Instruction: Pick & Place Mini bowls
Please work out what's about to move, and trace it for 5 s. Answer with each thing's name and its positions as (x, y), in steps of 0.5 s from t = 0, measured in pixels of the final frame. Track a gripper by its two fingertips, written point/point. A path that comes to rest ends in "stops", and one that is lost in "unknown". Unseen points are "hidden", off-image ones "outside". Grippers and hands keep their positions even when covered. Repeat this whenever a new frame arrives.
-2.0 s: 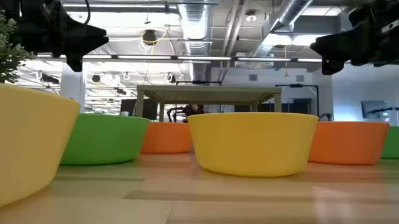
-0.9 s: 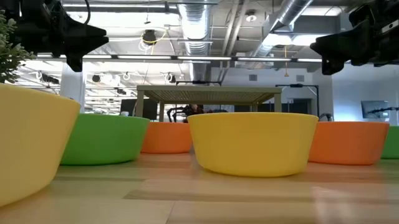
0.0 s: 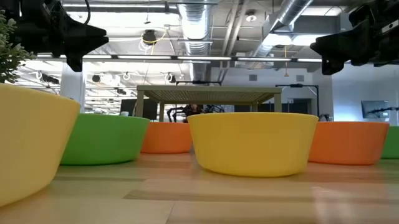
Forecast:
robot's left gripper: (108, 40)/(106, 34) (108, 40)/(106, 34) (108, 40)/(106, 34) (108, 40)/(106, 34) (108, 40)/(106, 34) (107, 27)/(105, 21) (102, 7)/(99, 1) outside (150, 14)/(148, 8) (149, 10)/(147, 5) (149, 8)/(147, 2)
robot's right gripper: (314, 44)/(310, 47) (314, 43)/(310, 47) (314, 43)/(310, 47) (314, 43)/(310, 47) (314, 44)/(310, 47) (313, 43)/(309, 48) (310, 11)/(307, 15) (263, 34)/(260, 38) (235, 96)/(234, 98) (251, 74)/(244, 78) (278, 84)/(272, 88)

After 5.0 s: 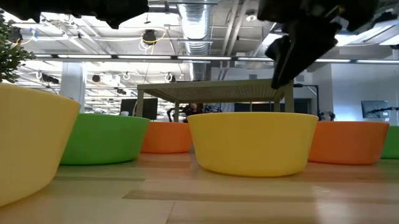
yellow mini bowl: hidden hidden hidden hidden hidden hidden hidden (255, 35) (256, 49) (257, 64) (258, 75)
orange mini bowl: (342, 142) (342, 142) (342, 142) (342, 142) (342, 142) (344, 143) (353, 143) stops
robot's left gripper: (149, 8)/(147, 2) (149, 8)/(147, 2) (149, 8)/(147, 2) (149, 9)/(147, 3) (149, 8)/(147, 2) (149, 6)/outside (149, 5)/outside (149, 3)/outside outside (149, 0)/outside outside
robot's right gripper: (278, 84)/(272, 88) (284, 95)/(279, 96) (284, 103)/(281, 100) (277, 85)/(273, 84) (266, 82)/(260, 85) (267, 130)/(261, 128) (268, 108)/(267, 108) (266, 12)/(266, 12) (264, 63)/(263, 63) (265, 70)/(263, 70) (258, 30)/(255, 32)

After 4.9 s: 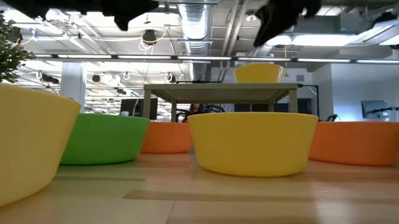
orange mini bowl: (165, 138) (165, 138) (165, 138) (165, 138) (172, 80) (181, 50) (192, 62) (203, 73) (206, 75) stops
robot's left gripper: (159, 3)/outside (174, 46)/(173, 37) (164, 120)/(162, 118) (160, 130)/(159, 130) (172, 101)/(172, 101) (186, 31)/(186, 31) (200, 52)/(200, 52) (207, 69)/(207, 69) (214, 62)/(215, 61) (214, 62)/(215, 61) (215, 29)/(215, 25)
robot's right gripper: (258, 45)/(255, 45) (285, 15)/(281, 18) (282, 48)/(278, 52) outside outside outside outside/(276, 8) (261, 32)/(258, 39) (272, 26)/(268, 34) (278, 22)/(273, 30) (279, 23)/(274, 32)

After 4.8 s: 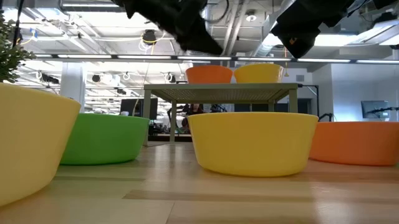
green mini bowl: (97, 139) (97, 139) (97, 139) (97, 139) (97, 139) (86, 139) (87, 135) (107, 105) (144, 65) (157, 71) (169, 75)
robot's left gripper: (220, 51)/(221, 49) (171, 42)/(167, 34) (74, 91)/(61, 82) (56, 112)/(38, 109) (62, 110)/(43, 107) (67, 110)/(48, 107) (41, 136)/(17, 135) (77, 70)/(76, 70) (146, 59)/(146, 59) (155, 72)/(155, 72) (167, 72)/(166, 72)
robot's right gripper: (278, 21)/(273, 30) (280, 27)/(275, 35) (280, 28)/(275, 36) (282, 32)/(277, 40) stops

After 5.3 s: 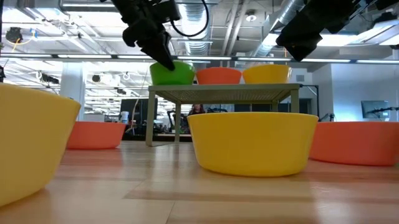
yellow mini bowl: (252, 144) (252, 144) (252, 144) (252, 144) (252, 144) (252, 144) (252, 144) (257, 119) (265, 78) (273, 37) (264, 10)
robot's left gripper: (173, 69)/(173, 69) (176, 69)/(176, 69) (179, 82)/(178, 83) (182, 44)/(180, 44) outside (130, 15)/(119, 5) (132, 16)/(121, 7) (132, 17)/(121, 8) (131, 17)/(121, 8) (129, 17)/(118, 8) (125, 29)/(114, 21)
robot's right gripper: (282, 33)/(277, 41) (283, 33)/(277, 40) (282, 33)/(277, 40) (282, 32)/(277, 40) outside outside (240, 11)/(227, 38) (264, 121)/(250, 129) (279, 139)/(276, 139) (290, 23)/(289, 23) (263, 8)/(263, 8)

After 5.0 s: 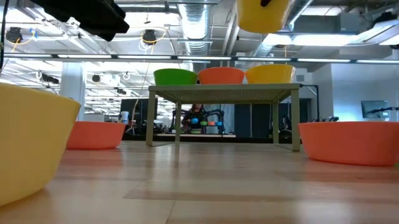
yellow mini bowl: (264, 10) (269, 19) (279, 41) (277, 57) (271, 66) (270, 70) stops
robot's left gripper: (125, 29)/(114, 21) (123, 28)/(112, 18) (115, 18)/(103, 6) (134, 30)/(127, 20) (136, 31)/(130, 21) (136, 30)/(129, 21) (144, 37)/(139, 28) (158, 40)/(156, 33) (161, 39)/(159, 32) stops
robot's right gripper: (263, 8)/(263, 8) (263, 13)/(263, 13) (280, 34)/(280, 34) (272, 54)/(272, 54) (266, 60)/(266, 60) (264, 56)/(264, 56) (284, 25)/(283, 31) (359, 32)/(354, 49) (360, 98)/(355, 104) (345, 124)/(340, 127) (343, 136)/(337, 137)

